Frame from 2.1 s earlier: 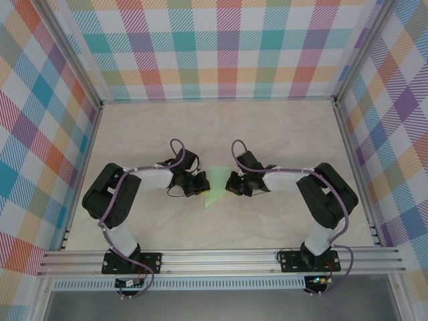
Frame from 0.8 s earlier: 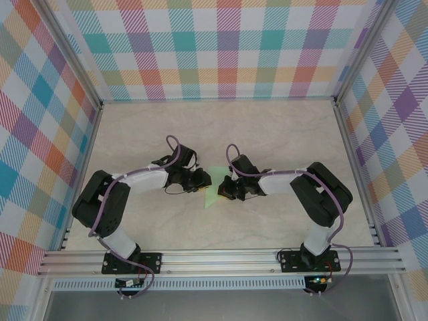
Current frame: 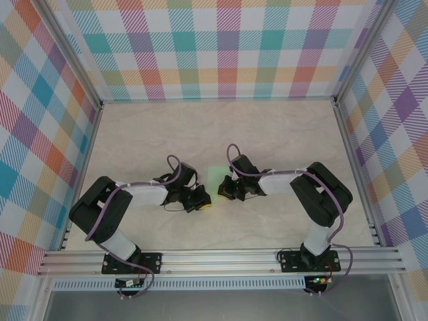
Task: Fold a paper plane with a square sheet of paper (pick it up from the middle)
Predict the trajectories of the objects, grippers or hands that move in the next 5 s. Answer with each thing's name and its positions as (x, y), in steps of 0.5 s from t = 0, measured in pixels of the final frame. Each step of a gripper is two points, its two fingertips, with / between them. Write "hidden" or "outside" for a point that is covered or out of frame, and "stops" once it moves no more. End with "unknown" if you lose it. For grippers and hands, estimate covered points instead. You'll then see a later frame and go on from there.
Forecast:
robot's right gripper: (219, 194)/(219, 194) (219, 194)/(219, 194) (219, 194)/(219, 194) (219, 194)/(219, 194) (219, 194)/(219, 194) (219, 194)/(219, 194) (214, 196)/(214, 196) (212, 202)/(212, 202) (217, 195)/(217, 195) (230, 186)/(230, 186) (233, 176)/(239, 179)

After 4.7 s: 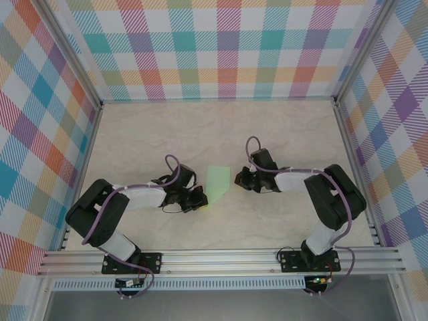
light green folded paper: (217, 184) (216, 184) (216, 185) (216, 185) (216, 185) (220, 184) (226, 182) (232, 180) (234, 183) stops
robot's left gripper: (207, 205)/(207, 204) (211, 189)/(211, 189) (207, 192)/(207, 192) (207, 191)/(207, 191) (207, 191)/(207, 191) (207, 191)/(207, 191) (200, 183)/(205, 182) (192, 171)/(208, 170) (208, 183)/(219, 187) (218, 186)/(225, 192) (223, 190)/(226, 194)
robot's right gripper: (235, 182)/(236, 182) (230, 180)/(238, 185) (223, 186)/(231, 191) (221, 187)/(229, 191) (220, 187)/(227, 191) (218, 186)/(222, 189) (224, 185)/(224, 185) (233, 175)/(233, 175) (235, 183)/(235, 183) stops

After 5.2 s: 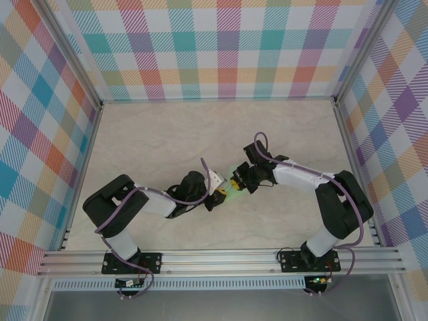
robot's right gripper: (232, 183)/(233, 184) (230, 178)/(239, 188) (234, 179)/(244, 186) (239, 180)/(240, 181) (241, 182)/(241, 182) (241, 181)/(241, 182) (238, 181)/(243, 184) (238, 184)/(248, 189) (235, 186)/(244, 191) stops

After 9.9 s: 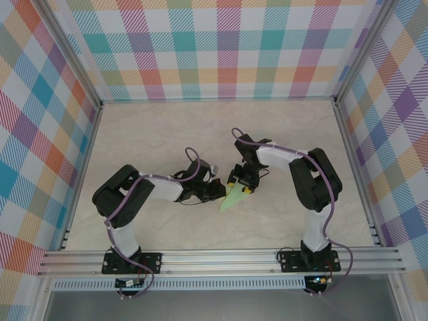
robot's left gripper: (226, 194)/(226, 194) (226, 194)/(226, 194) (225, 194)/(226, 194) (226, 193)/(226, 193) (225, 185)/(226, 185) (229, 188)/(229, 188) (228, 192)/(228, 192) stops
robot's right gripper: (232, 189)/(244, 193) (233, 189)/(244, 194) (234, 189)/(244, 194) (235, 190)/(244, 194) (235, 190)/(244, 194) (235, 190)/(244, 194) (236, 190)/(244, 194) (237, 191)/(244, 194) (237, 191)/(244, 194) (235, 186)/(243, 190) (232, 181)/(234, 182)

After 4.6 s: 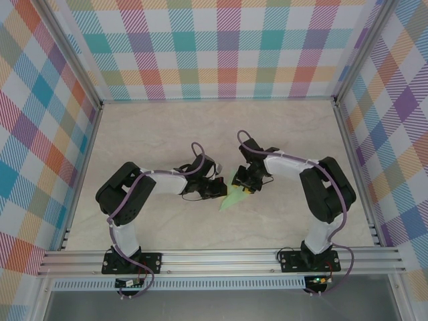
robot's right gripper: (236, 186)/(243, 190) (230, 182)/(232, 182) (232, 189)/(234, 189) (233, 190)/(233, 190) (233, 190)/(233, 190) (232, 189)/(232, 189) (233, 188)/(233, 188) (238, 184)/(238, 184) (241, 177)/(241, 178) (234, 183)/(235, 183) (250, 172)/(250, 172)

